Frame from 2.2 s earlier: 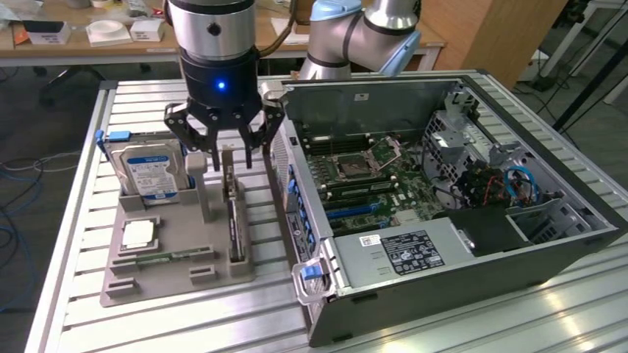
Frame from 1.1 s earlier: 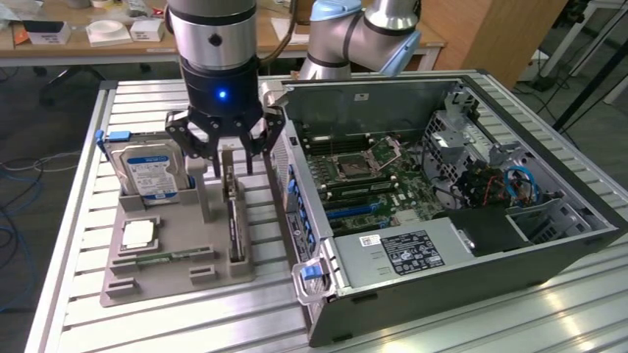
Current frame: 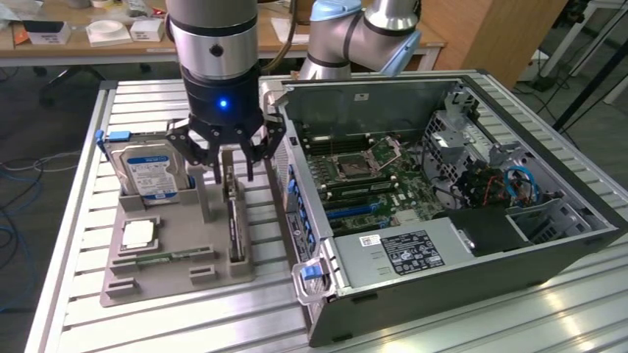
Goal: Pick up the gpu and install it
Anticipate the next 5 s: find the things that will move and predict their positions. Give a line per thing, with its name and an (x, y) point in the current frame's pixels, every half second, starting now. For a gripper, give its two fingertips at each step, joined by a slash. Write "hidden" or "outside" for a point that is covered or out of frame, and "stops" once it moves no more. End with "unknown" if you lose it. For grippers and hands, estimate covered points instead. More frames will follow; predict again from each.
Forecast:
gripper: (249, 180)/(221, 183) (247, 183)/(219, 185) (246, 184)/(218, 186) (246, 186)/(217, 188) (246, 187)/(217, 189) (246, 188)/(217, 190) (246, 191)/(218, 193) (246, 194)/(218, 196) (246, 196)/(219, 198) stops

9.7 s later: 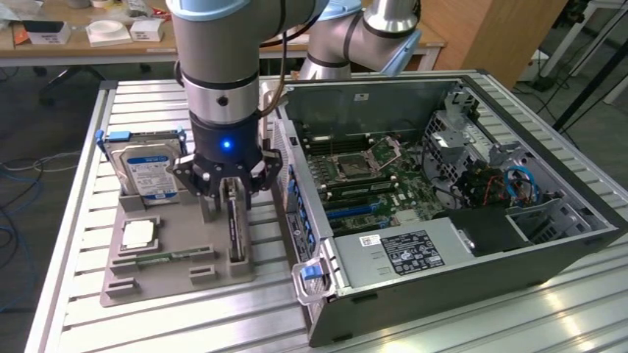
gripper: (247, 209)/(221, 211) (247, 211)/(220, 213) (246, 213)/(220, 215) (245, 215)/(219, 217) (245, 217)/(219, 219) stops

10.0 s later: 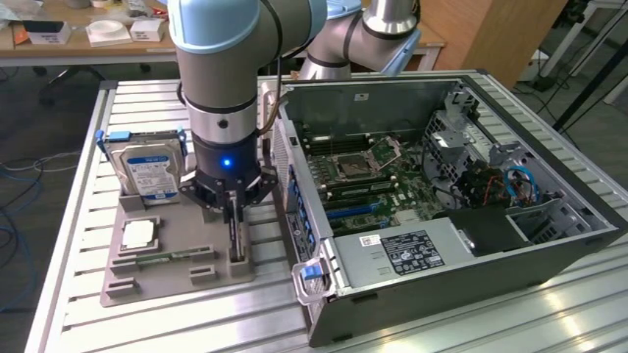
graphics card: (234, 218) (234, 216) (234, 213) (234, 212) (234, 212) (234, 211) (234, 209) (233, 207) (233, 205) (233, 202) (232, 199)
gripper: (239, 221)/(229, 222) (239, 219)/(228, 220) (239, 216)/(228, 217) (238, 215)/(228, 216) (238, 214)/(227, 215) (238, 213)/(227, 214) (238, 212)/(227, 213) (238, 210)/(227, 211) (238, 207)/(227, 208) (237, 204)/(226, 205) (237, 201)/(226, 202)

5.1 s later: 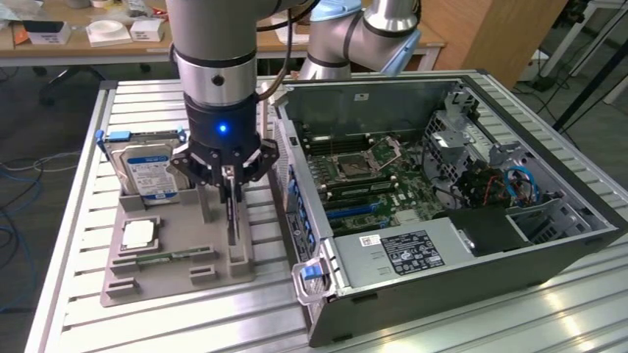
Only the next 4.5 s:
graphics card: (232, 198) (232, 198) (232, 197) (232, 196) (231, 194) (231, 190) (230, 187) (230, 184) (229, 179) (229, 175)
gripper: (237, 201)/(226, 202) (237, 200)/(226, 201) (238, 200)/(226, 201) (237, 199)/(226, 200) (237, 196)/(226, 197) (237, 193)/(225, 194) (237, 190)/(225, 190) (236, 186)/(224, 187) (236, 182)/(224, 183) (235, 176)/(223, 177)

